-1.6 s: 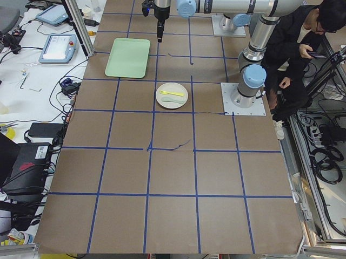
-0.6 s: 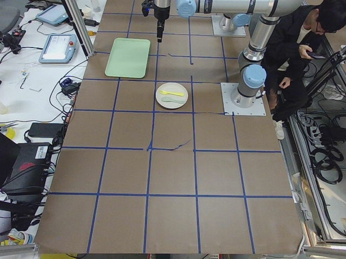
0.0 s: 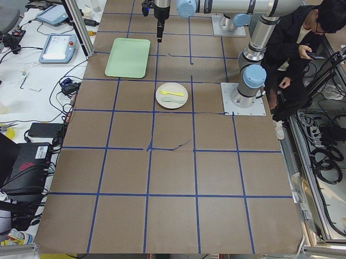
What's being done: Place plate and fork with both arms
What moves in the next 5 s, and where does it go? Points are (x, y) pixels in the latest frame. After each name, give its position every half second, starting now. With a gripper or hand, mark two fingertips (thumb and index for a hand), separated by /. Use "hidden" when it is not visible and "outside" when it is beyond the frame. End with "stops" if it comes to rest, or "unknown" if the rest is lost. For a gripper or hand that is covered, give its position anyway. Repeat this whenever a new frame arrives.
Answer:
cream round plate: (172, 96) (172, 96) (172, 96) (172, 96) (172, 96) (172, 96) (172, 96) (166, 89) (153, 75) (142, 67) (131, 59)
yellow plastic fork: (172, 93) (172, 93) (172, 93) (172, 93) (172, 93) (172, 93) (172, 94) (166, 87) (158, 77) hidden hidden
pale green spoon: (172, 100) (172, 100) (172, 100) (172, 100) (172, 100) (172, 100) (172, 101) (166, 94) (158, 84) hidden hidden
robot's left gripper: (160, 42)/(161, 32) (160, 43)/(161, 33) (160, 43)/(161, 33) (160, 45)/(161, 35) (165, 82)/(167, 71) (170, 109)/(171, 99) (173, 112)/(173, 108) (166, 103)/(166, 103) (146, 78)/(146, 77) (130, 65)/(130, 64) (128, 65)/(128, 65)

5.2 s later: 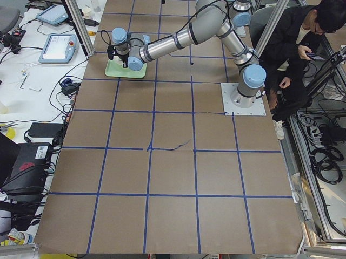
robot's left gripper: (127, 66)/(127, 64) (130, 67)/(131, 57) (151, 56)/(151, 45) (166, 47)/(165, 36) stops
robot's right gripper: (163, 5)/outside (163, 4)/outside (163, 4)/outside (163, 5)/outside (146, 18)/(147, 10) (131, 45)/(134, 37) (129, 54)/(131, 46) (132, 55)/(132, 50) (132, 56)/(132, 52) (132, 57)/(132, 53) (131, 52)/(131, 50)

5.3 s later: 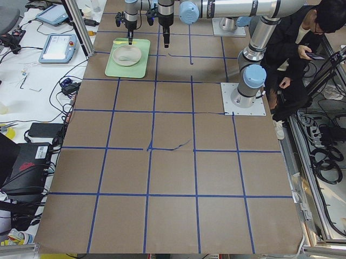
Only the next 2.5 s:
yellow plastic fork: (124, 42) (128, 43) (132, 44) stops
human hand on the right: (312, 51)/(312, 59) (314, 49)/(315, 57) (317, 46)/(318, 54) (317, 45)/(319, 53) (314, 46)/(315, 54) (308, 49)/(308, 56)
human hand on the left: (279, 85)/(282, 88) (286, 79)/(288, 82) (292, 74)/(294, 76) (295, 70)/(298, 73) (292, 72)/(295, 75) (286, 78)/(289, 81)
robot's right gripper: (131, 45)/(131, 43) (136, 43)/(136, 41) (137, 44)/(137, 39) (144, 20)/(145, 12) outside outside

